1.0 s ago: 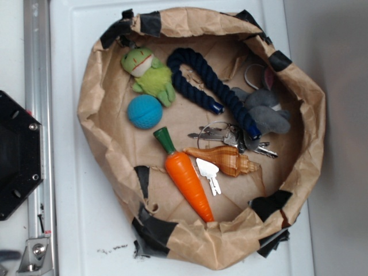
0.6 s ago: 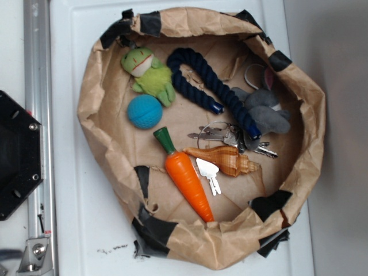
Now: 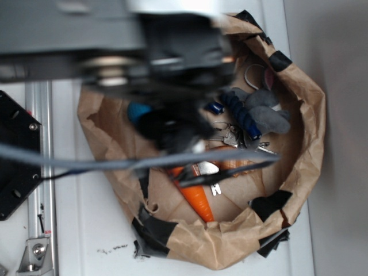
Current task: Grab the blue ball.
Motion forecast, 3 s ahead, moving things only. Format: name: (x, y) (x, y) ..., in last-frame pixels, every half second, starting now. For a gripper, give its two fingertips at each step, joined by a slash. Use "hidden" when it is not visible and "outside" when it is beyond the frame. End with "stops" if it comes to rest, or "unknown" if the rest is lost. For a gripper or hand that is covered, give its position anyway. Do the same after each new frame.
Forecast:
blue ball: (145, 112) (145, 112) (145, 112) hidden hidden hidden (159, 97)
robot's right gripper: (166, 74)/(177, 146) (178, 77)/(184, 133) (138, 88)/(140, 141) (133, 106)/(139, 155) (140, 104)/(147, 134) (139, 104)/(144, 127) (139, 96)/(144, 119)

